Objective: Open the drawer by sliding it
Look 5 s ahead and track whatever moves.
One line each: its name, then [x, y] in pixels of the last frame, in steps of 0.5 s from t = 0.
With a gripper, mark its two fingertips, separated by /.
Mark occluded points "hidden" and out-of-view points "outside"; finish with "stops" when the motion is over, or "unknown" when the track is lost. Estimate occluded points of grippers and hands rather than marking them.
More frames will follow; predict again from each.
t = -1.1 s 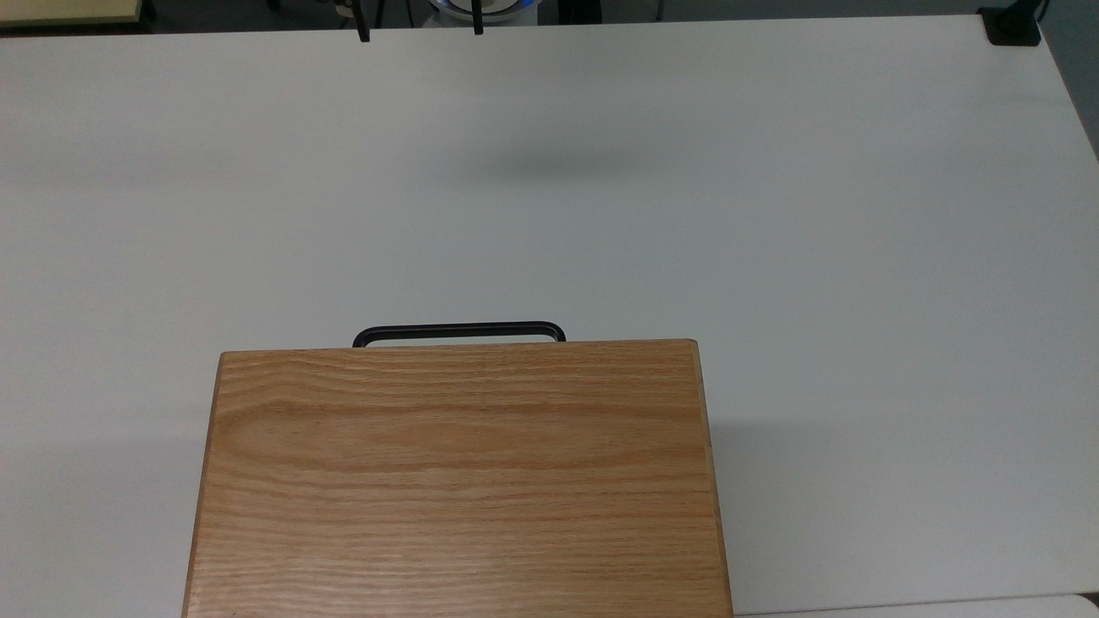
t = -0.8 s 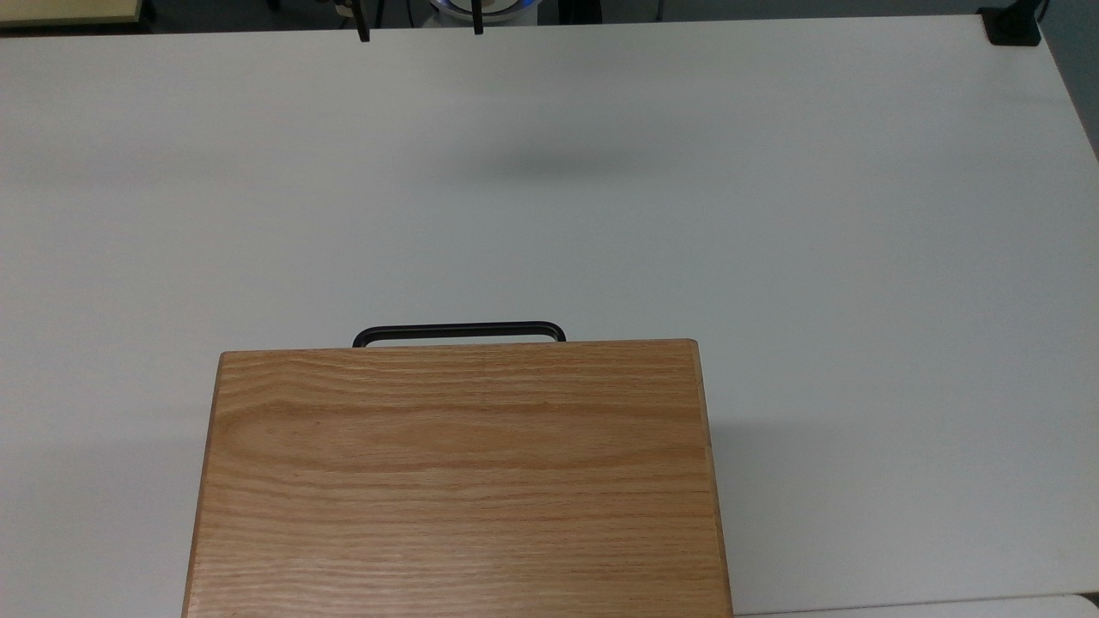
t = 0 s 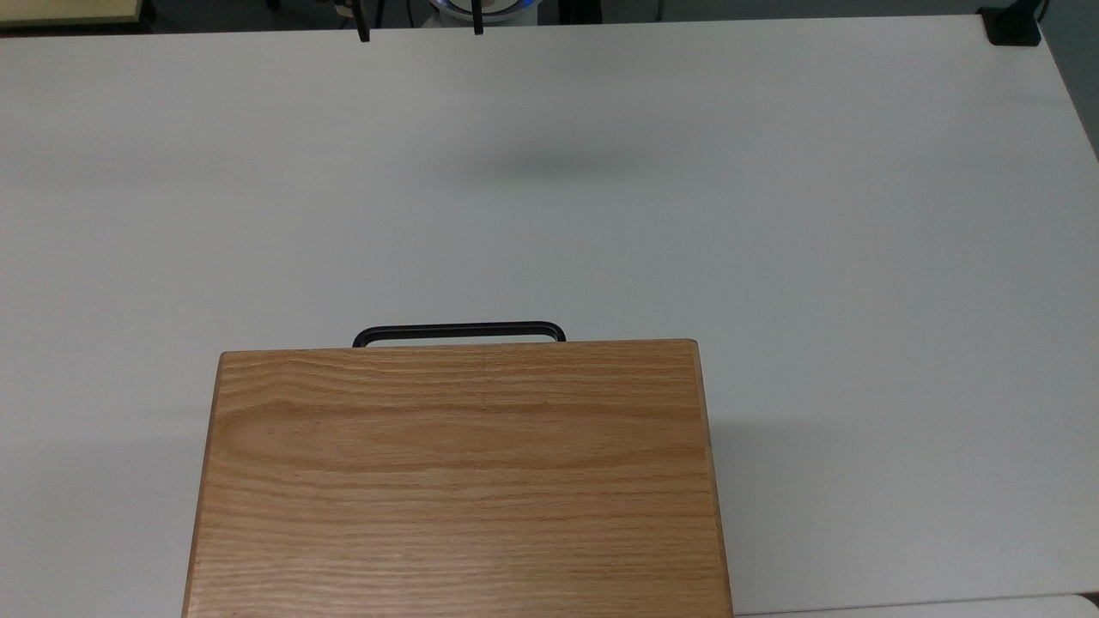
gripper: [376, 42]/[477, 34] [376, 42]/[477, 34] [376, 42]/[477, 34] [377, 42]/[477, 35] [377, 41]/[477, 35] [385, 42]/[484, 38] [384, 36]/[480, 44] [398, 86]/[450, 122] [411, 202]/[424, 229] [416, 273]/[420, 300] [411, 297]/[413, 323]

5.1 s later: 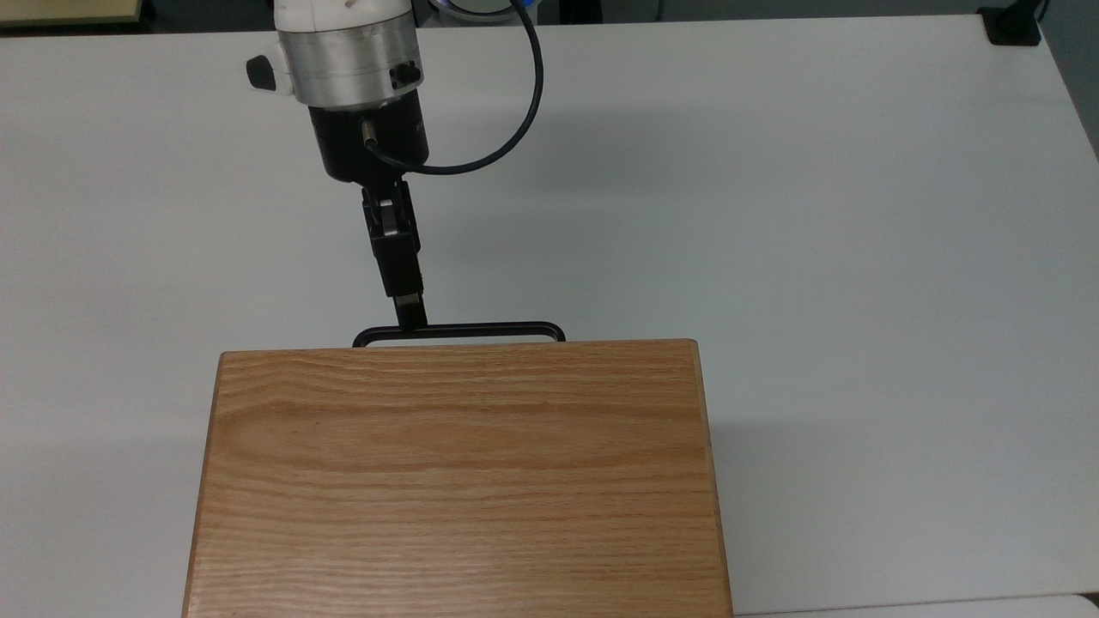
wooden drawer with black handle: [459, 475] [459, 475] [459, 468] [463, 437] [472, 362] [481, 305] [490, 264] [494, 240] stops
gripper: [412, 297]/[414, 324] [422, 321]/[423, 347] [435, 333]/[435, 342] [440, 305]/[441, 314] [453, 232]/[456, 242] [464, 181]/[468, 191] [481, 140]/[485, 150] [485, 117]/[490, 127] [488, 75]/[518, 116] [451, 26]/[518, 62] [405, 39]/[500, 46]

